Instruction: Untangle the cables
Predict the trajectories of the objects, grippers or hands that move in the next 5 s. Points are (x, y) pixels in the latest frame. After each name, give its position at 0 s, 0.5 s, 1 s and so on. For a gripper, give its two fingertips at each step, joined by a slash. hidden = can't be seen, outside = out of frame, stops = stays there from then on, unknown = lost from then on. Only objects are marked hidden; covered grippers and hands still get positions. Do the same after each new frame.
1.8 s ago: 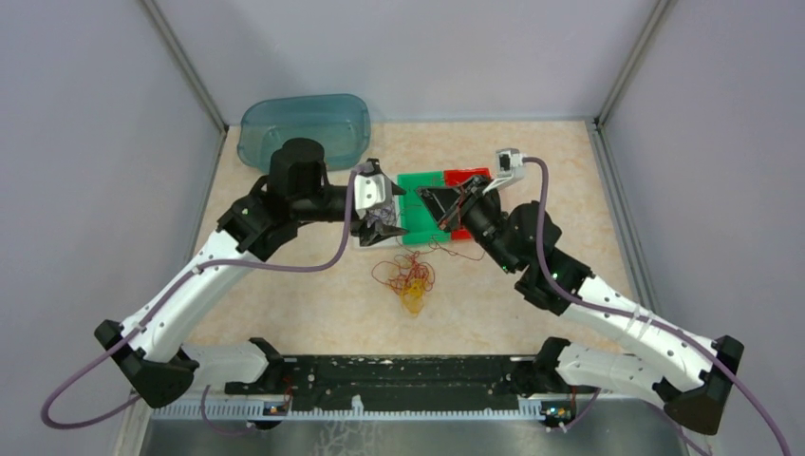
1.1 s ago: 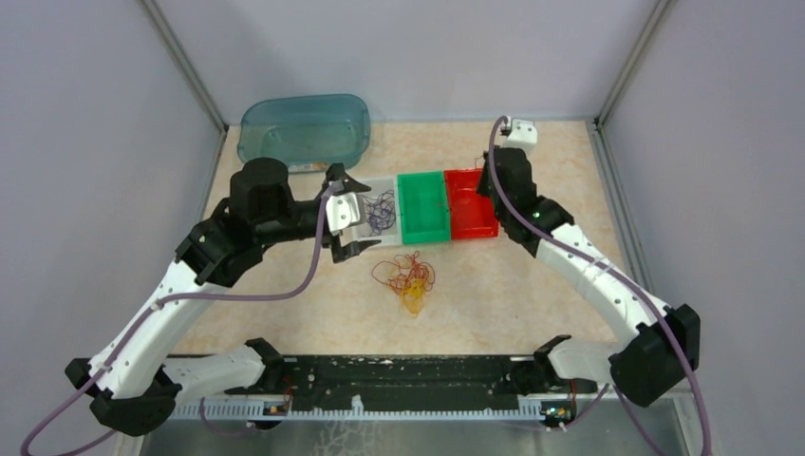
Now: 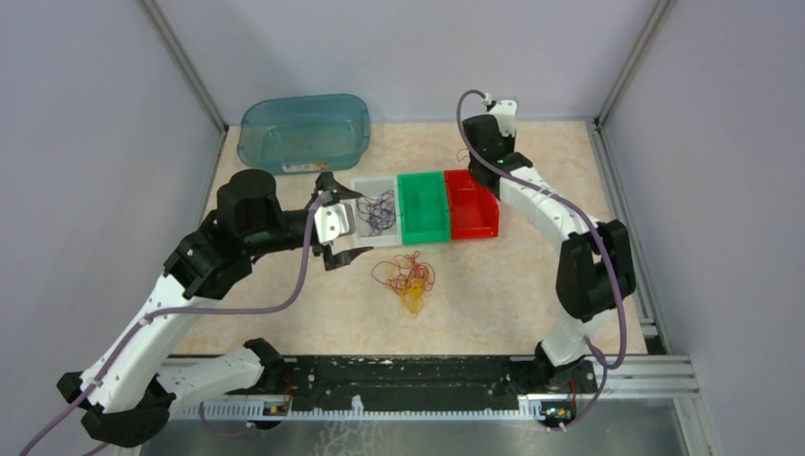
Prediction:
thin red cable: (470, 188) (469, 208) stops
robot's left gripper: (363, 198)/(373, 245) (362, 196)/(372, 244) (362, 196)/(372, 244) (363, 196)/(373, 243) (363, 195)/(373, 243) (362, 195)/(372, 243) (361, 195)/(371, 242) (361, 195)/(371, 243) (362, 217)/(369, 262) (362, 250)/(367, 282) (366, 266)/(375, 282)
robot's right gripper: (504, 156)/(504, 156) (486, 183)/(486, 183) (476, 206)/(480, 207) (456, 190)/(480, 193) (450, 161)/(470, 165) (458, 172)/(468, 173) (468, 187)/(469, 187) (468, 197)/(469, 197) (459, 183)/(483, 188) (440, 229)/(465, 229) (441, 235)/(463, 234)

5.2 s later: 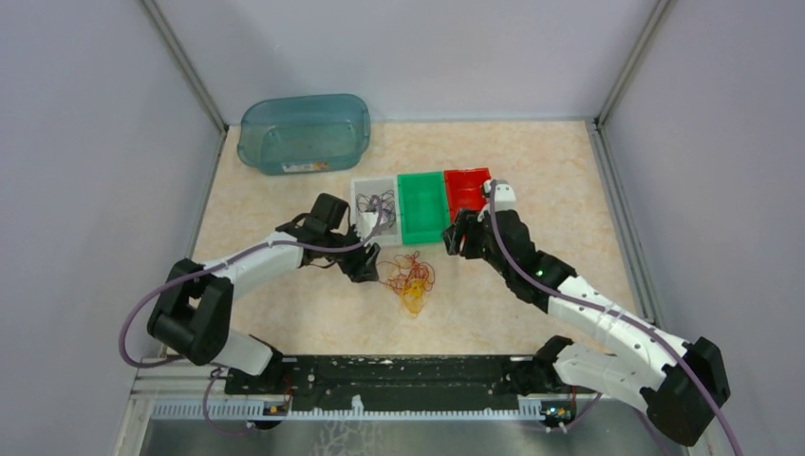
long thin red cable: (404, 271) (404, 271) (402, 268) (396, 254) (394, 260) (385, 261) (383, 255) (383, 234) (366, 204) (337, 175) (323, 136)
curly thin red cable: (410, 275) (410, 275) (408, 272) (398, 262) (398, 273) (387, 281) (388, 290) (401, 301) (408, 310) (415, 318) (425, 322)
yellow cable: (413, 295) (413, 295) (409, 291) (394, 276) (393, 284) (387, 291) (386, 300) (391, 306) stops
robot's left gripper: (369, 265)/(378, 278) (372, 267)/(379, 277) (378, 268)/(378, 268) (385, 232)/(385, 232) (383, 238)/(383, 238) (380, 217)/(380, 217) (366, 194)/(366, 194) (351, 151)/(351, 151) (325, 86)/(325, 86) (275, 40)/(275, 40) outside
robot's right gripper: (442, 232)/(462, 231) (444, 233)/(461, 232) (439, 234)/(454, 233) (409, 249)/(429, 238) (388, 250)/(409, 233) (379, 241)/(399, 228) (384, 255)/(402, 244) (398, 273)/(416, 265) (409, 279)/(429, 272) (413, 276)/(437, 267) (416, 279)/(438, 269)

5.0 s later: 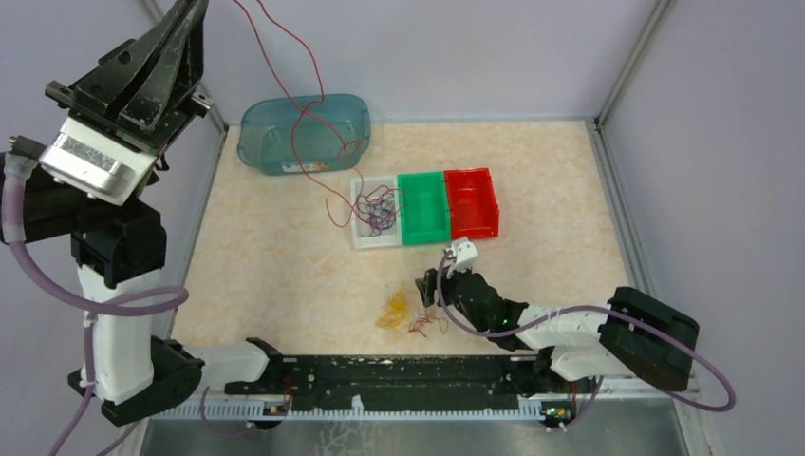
long thin red cable: (322, 132) (345, 187) (383, 237) (390, 234) (446, 184) (469, 168) (464, 164) (463, 145) (457, 170) (459, 188) (457, 197)
robot's left gripper: outside (320, 93)/(320, 93) (349, 154)/(349, 154) (349, 158)/(349, 158) (349, 159)/(363, 211) (344, 168)/(359, 221) stops
robot's right gripper: (416, 280)/(439, 270) (404, 212)/(442, 188) (356, 228)/(381, 190) (358, 205)/(359, 205) (450, 150)/(450, 150) (488, 145)/(488, 145) (480, 137)/(480, 137) (479, 114)/(479, 114) (465, 161)/(465, 161) (469, 189)/(470, 189) (457, 196)/(480, 199)

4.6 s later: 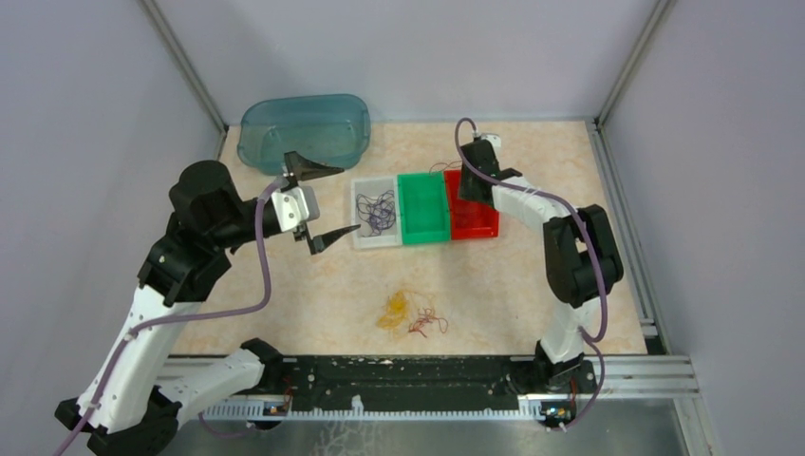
robot's left gripper: (345, 172)/(360, 223) (343, 171)/(359, 223) (342, 171)/(358, 222) (336, 168)/(354, 220) (329, 165)/(348, 218) (325, 166)/(345, 220) (325, 166)/(346, 219) (327, 165)/(347, 218) stops
robot's right gripper: (465, 193)/(478, 195) (454, 188)/(478, 191) (418, 181)/(442, 173) (426, 198)/(436, 175) (427, 198)/(429, 181) (425, 179)/(425, 179) (465, 151)/(466, 151) (468, 189)/(469, 188) (472, 210)/(473, 209) (468, 190)/(486, 184) (445, 172)/(459, 169)

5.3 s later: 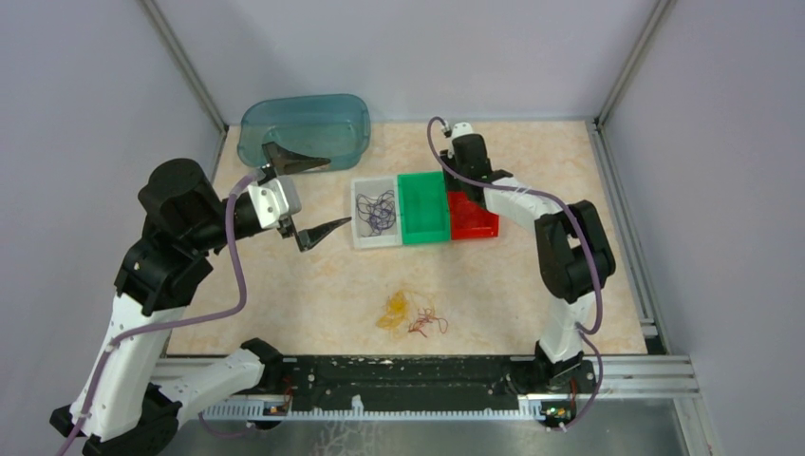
curly thin red cable: (426, 322) (426, 322) (426, 322) (426, 322) (426, 322) (426, 322) (409, 307) (392, 291) (374, 283) (364, 287) (361, 288)
yellow cable: (394, 310) (394, 310) (394, 310) (394, 310) (394, 310) (394, 310) (392, 311) (389, 313) (381, 312) (374, 313) (370, 314)
robot's left gripper: (331, 162)/(351, 215) (332, 164)/(352, 216) (333, 164)/(352, 217) (342, 181)/(358, 230) (352, 182)/(366, 228) (353, 184)/(366, 230) (353, 186)/(366, 232) (360, 219)/(367, 264) (365, 247)/(366, 286) (369, 256)/(369, 277) (370, 257)/(370, 271)
robot's right gripper: (446, 179)/(453, 178) (463, 188)/(463, 188) (465, 193)/(469, 192) (454, 171)/(492, 167) (431, 282)/(460, 268) (431, 325)/(447, 312) (438, 324)/(439, 324) (415, 285)/(415, 285) (383, 279)/(383, 278) (371, 280)/(371, 279) (366, 279)/(366, 278)

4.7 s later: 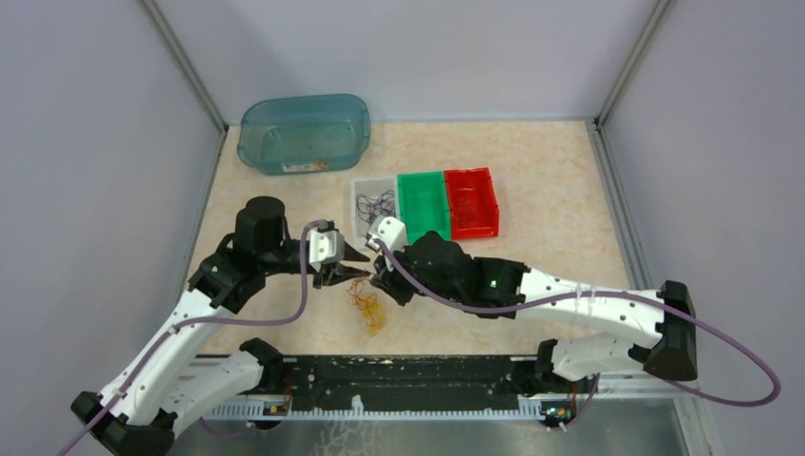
curly thin red cable: (362, 290) (360, 287) (359, 282) (361, 272) (362, 273) (355, 280) (351, 281) (350, 280) (350, 275) (359, 266) (353, 268)
yellow cable: (372, 314) (369, 314) (366, 313) (368, 308) (370, 298) (369, 303) (370, 304) (369, 301) (371, 300) (375, 300) (368, 340)
robot's left gripper: (370, 261)/(370, 273) (369, 252)/(370, 273) (367, 265)/(367, 266) (361, 245)/(361, 245) (360, 238)/(360, 238) (361, 244)/(361, 244) (363, 244)/(363, 244) (361, 244)/(361, 244) (361, 244)/(361, 244) (361, 236)/(361, 236) (342, 212)/(342, 212)
robot's right gripper: (370, 281)/(370, 280) (365, 280)/(366, 279) (359, 281)/(360, 280) (374, 274)/(391, 257) (393, 251)/(413, 235) (363, 263)/(379, 241) (352, 271)/(365, 249) (368, 261)/(380, 238) (350, 257)/(360, 240) (335, 258)/(348, 244) (342, 262)/(357, 253)

